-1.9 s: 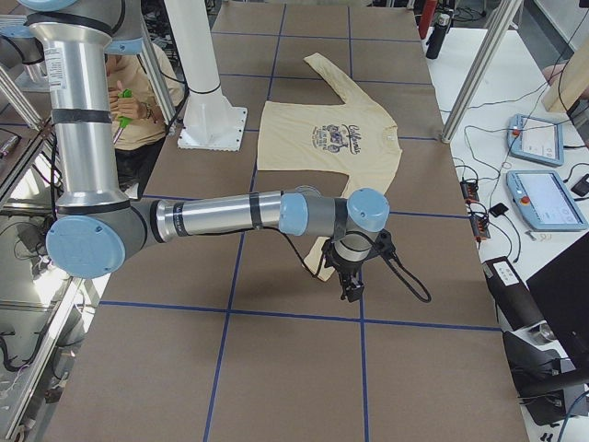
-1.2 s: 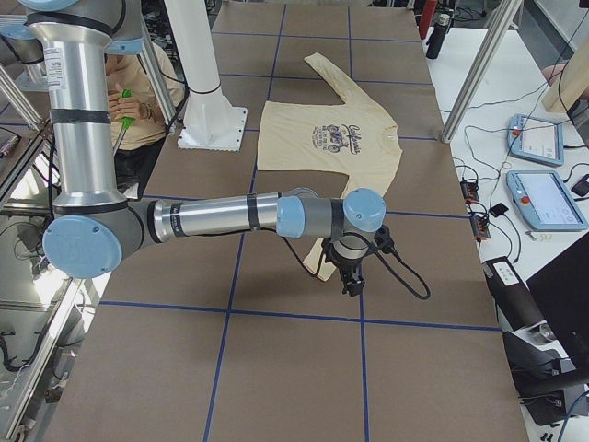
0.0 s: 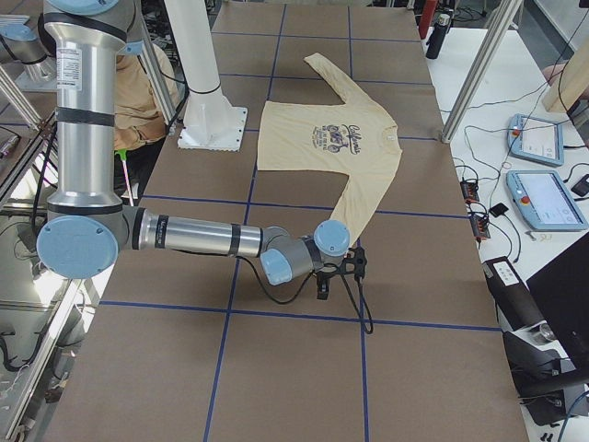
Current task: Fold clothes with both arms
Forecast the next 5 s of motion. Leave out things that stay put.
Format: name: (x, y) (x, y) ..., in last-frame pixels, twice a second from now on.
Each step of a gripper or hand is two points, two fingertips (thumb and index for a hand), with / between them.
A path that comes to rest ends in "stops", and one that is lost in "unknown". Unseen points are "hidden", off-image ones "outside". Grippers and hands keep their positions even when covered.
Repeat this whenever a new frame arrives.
cream long-sleeved shirt: (336, 146) (336, 146) (336, 146) (336, 145) (336, 144) (336, 144) (336, 141) (335, 138) (335, 135) (334, 133) (333, 131)
robot's right gripper: (322, 263)/(321, 291) (325, 261)/(320, 287) (327, 263)/(322, 287) (327, 266)/(322, 288) (327, 269)/(323, 285) (328, 271)/(328, 271) (346, 230)/(346, 230) (370, 174)/(370, 174) (378, 133)/(378, 134) (376, 96)/(376, 96) (359, 85)/(359, 85)

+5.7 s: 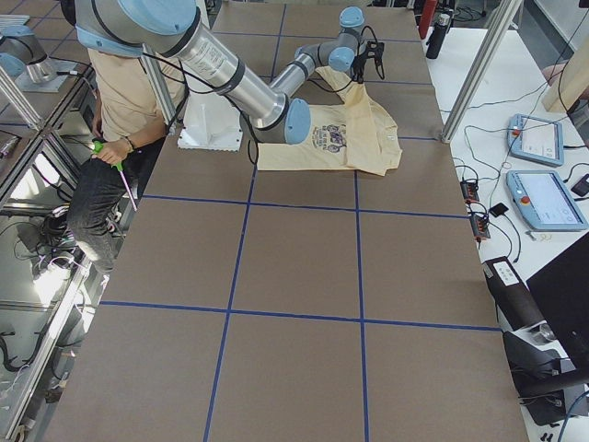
hand on the left: (98, 139)/(96, 147) (96, 139)/(92, 147) (93, 139)/(87, 146) (90, 139)/(83, 145) (87, 139)/(79, 145) (84, 139)/(75, 145) stops
robot's left gripper: outside outside outside/(335, 1) (332, 27)/(327, 32) (324, 39)/(321, 45) (319, 46)/(317, 52) (319, 48)/(317, 53) stops
robot's right gripper: (362, 81)/(361, 83) (361, 79)/(360, 87) (358, 85)/(354, 102) (360, 125)/(355, 143) (356, 153)/(352, 173) (354, 157)/(350, 177) stops

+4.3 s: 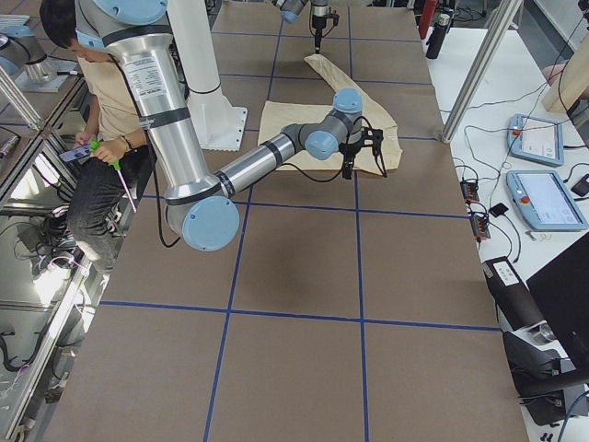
hand on the left: (86, 141)/(76, 148) (82, 141)/(74, 149) (79, 142)/(72, 149) (76, 144)/(69, 151) (72, 146)/(65, 154) (72, 147)/(65, 155) (74, 147)/(67, 155) (78, 146)/(71, 154) stops
robot's left gripper: (318, 50)/(317, 55) (317, 51)/(316, 56) (317, 53)/(316, 57) (317, 55)/(317, 56) (323, 53)/(323, 53) (345, 63)/(345, 63) (354, 86)/(354, 86) (354, 112)/(354, 112) (353, 116)/(356, 118) (342, 85)/(347, 85) (340, 77)/(345, 78)
robot's right gripper: (352, 159)/(349, 178) (352, 159)/(348, 179) (351, 159)/(348, 179) (351, 160)/(348, 179) (351, 165)/(348, 185) (352, 181)/(350, 201) (355, 194)/(353, 214) (356, 196)/(354, 216) (357, 191)/(355, 213) (336, 165)/(328, 185) (299, 150)/(286, 166)

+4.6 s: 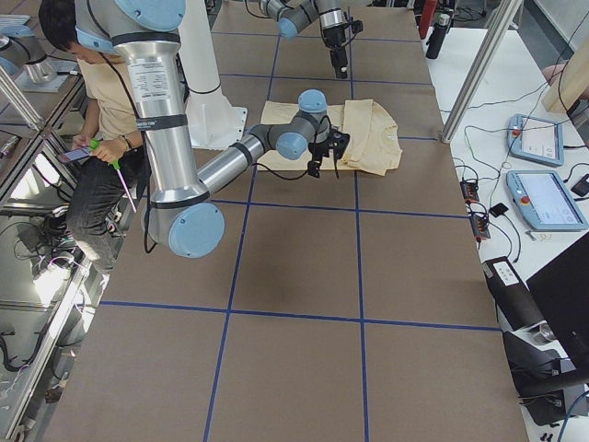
robot's left gripper: (341, 82)/(346, 82) (340, 77)/(345, 78) (340, 77)/(345, 78) (340, 77)/(344, 78) (340, 77)/(344, 77) (340, 77)/(344, 78) (340, 77)/(344, 78) (334, 78)/(339, 81) (295, 91)/(299, 96) (267, 97)/(271, 104) (266, 99)/(270, 106)
robot's right gripper: (331, 161)/(323, 181) (295, 149)/(281, 165) (276, 154)/(262, 167) (269, 157)/(256, 169) (266, 161)/(255, 172) (264, 164)/(257, 171) (262, 163)/(258, 167) (259, 158)/(259, 158) stops

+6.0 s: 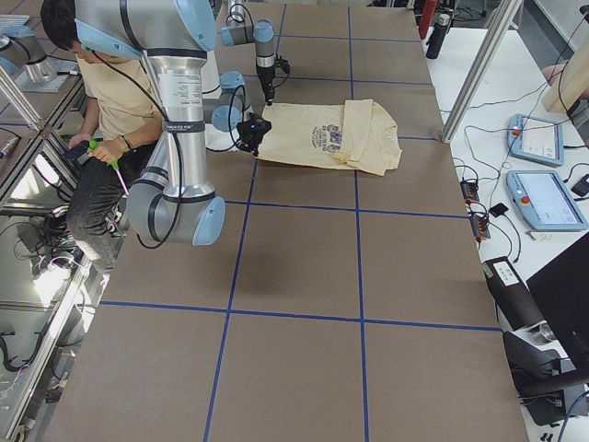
cream long-sleeved shirt: (329, 136) (332, 134) (334, 133) (342, 133) (353, 135) (361, 135) stops
green-handled reacher stick: (117, 170) (115, 172) (113, 173) (113, 172) (114, 169) (115, 167) (115, 167) (114, 167) (113, 173) (111, 181) (107, 183)
hand on the left: (76, 143)/(70, 150) (81, 140)/(75, 147) (86, 137)/(81, 143) (90, 130)/(85, 137) (92, 125)/(87, 133) (93, 128)/(88, 135) (93, 128)/(88, 136) (93, 129)/(88, 136) (91, 132)/(86, 139) (90, 136)/(84, 143) (93, 148)/(89, 157)
hand on the right: (96, 145)/(88, 154) (92, 142)/(85, 151) (88, 140)/(82, 149) (84, 136)/(79, 144) (83, 131)/(78, 138) (87, 128)/(81, 136) (87, 128)/(81, 137) (87, 129)/(81, 137) (87, 134)/(81, 143) (87, 141)/(80, 149) (80, 128)/(75, 137)
robot's left gripper: (268, 103)/(271, 107) (268, 103)/(268, 103) (269, 84)/(269, 85) (302, 74)/(302, 74) (339, 77)/(339, 77) (359, 81)/(360, 81) (369, 88)/(370, 88) (374, 92)/(374, 92) (376, 93)/(377, 93) (377, 94)/(378, 94) (380, 90)/(383, 91)
robot's right gripper: (257, 156)/(257, 156) (257, 155)/(257, 155) (267, 148)/(266, 148) (298, 140)/(298, 140) (341, 143)/(341, 144) (368, 147)/(368, 147) (378, 152)/(378, 153) (381, 157)/(381, 157) (383, 157)/(381, 159) (387, 156)/(381, 162) (389, 147)/(380, 157)

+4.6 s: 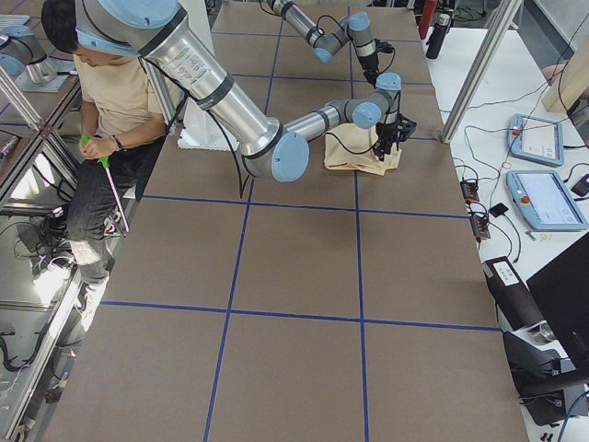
cream long-sleeved shirt: (362, 138) (362, 138) (362, 138) (362, 138) (362, 138) (362, 138) (362, 137) (337, 141) (309, 144) (301, 146) (301, 146)
green-handled reacher stick: (110, 182) (106, 183) (103, 184) (103, 186) (101, 189) (94, 194) (86, 199) (83, 196) (80, 192) (80, 187) (81, 184)
hand on the left: (89, 136)/(84, 144) (94, 150)/(89, 159) (98, 161)/(94, 172) (101, 165)/(98, 178) (103, 169)/(101, 184) (97, 170)/(95, 185) (90, 170)/(89, 186) stops
hand on the right: (87, 142)/(80, 150) (79, 126)/(74, 135) (74, 116)/(70, 126) (75, 117)/(71, 126) (77, 118)/(72, 127) (78, 117)/(74, 126) (80, 116)/(75, 125) (80, 111)/(74, 120) (79, 106)/(73, 115) (77, 107)/(70, 115) (75, 109)/(67, 117)
robot's left gripper: (378, 93)/(378, 94) (381, 89)/(384, 90) (384, 82)/(387, 83) (380, 76)/(383, 77) (378, 75)/(381, 76) (378, 75)/(381, 76) (378, 75)/(381, 76) (378, 75)/(381, 76) (368, 75)/(371, 76) (338, 87)/(342, 88) (316, 104)/(320, 107)
robot's right gripper: (387, 155)/(381, 161) (387, 146)/(378, 157) (359, 147)/(348, 160) (345, 148)/(331, 161) (341, 158)/(326, 169) (338, 160)/(324, 170) (329, 163)/(328, 163) (285, 144)/(285, 144) (241, 131)/(239, 133) (261, 118)/(248, 129) (285, 122)/(268, 134)

